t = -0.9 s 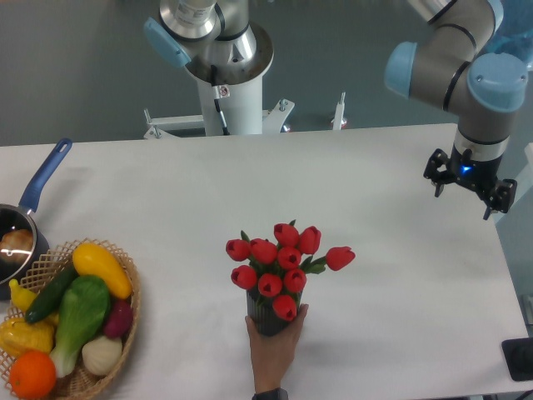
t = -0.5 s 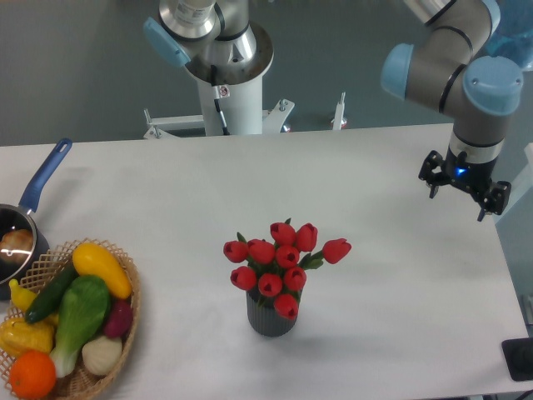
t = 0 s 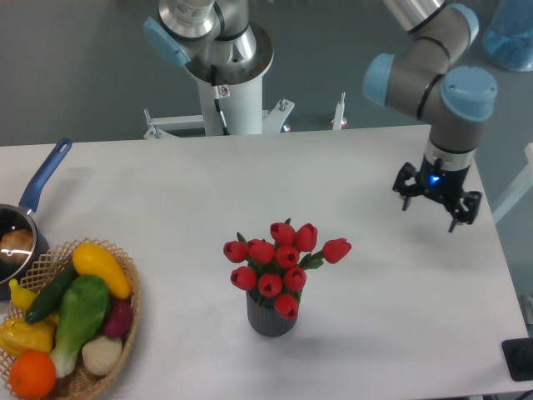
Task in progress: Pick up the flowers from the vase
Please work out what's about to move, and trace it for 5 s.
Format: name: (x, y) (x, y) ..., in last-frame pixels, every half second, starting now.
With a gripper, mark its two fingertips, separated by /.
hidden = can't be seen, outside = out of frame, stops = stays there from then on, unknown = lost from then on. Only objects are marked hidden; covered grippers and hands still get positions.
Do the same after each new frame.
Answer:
red tulip bouquet: (280, 270) (280, 270) (280, 270) (280, 270) (279, 270) (279, 270) (274, 271) (272, 260) (270, 247) (270, 226) (301, 191)
dark gray ribbed vase: (272, 295) (272, 295) (272, 295) (272, 295) (272, 295) (272, 295) (272, 295) (269, 292) (267, 288) stops
gripper: (451, 228)/(408, 209) (387, 251)/(345, 228) (356, 259)/(311, 232) (319, 261)/(276, 230) (307, 271)/(266, 236) (302, 282)/(262, 246) (293, 281)/(259, 249) (278, 267)/(277, 266) (275, 253)/(275, 253) (274, 228)/(273, 227) (300, 202)/(299, 202)

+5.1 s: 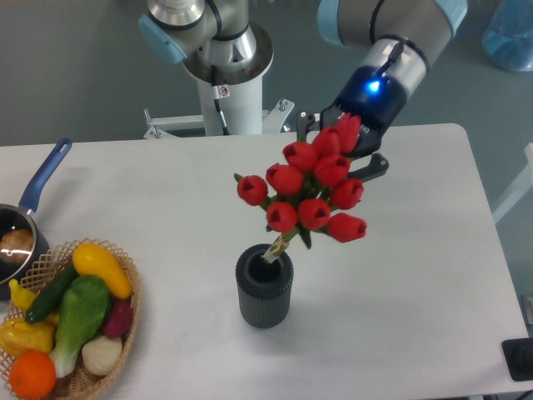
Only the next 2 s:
red tulip bouquet: (305, 187) (351, 162) (410, 173) (446, 209) (454, 232)
gripper: (304, 200)/(303, 199) (336, 177)/(336, 177) (397, 188)/(397, 188) (442, 201)/(442, 201) (448, 218)/(448, 218)

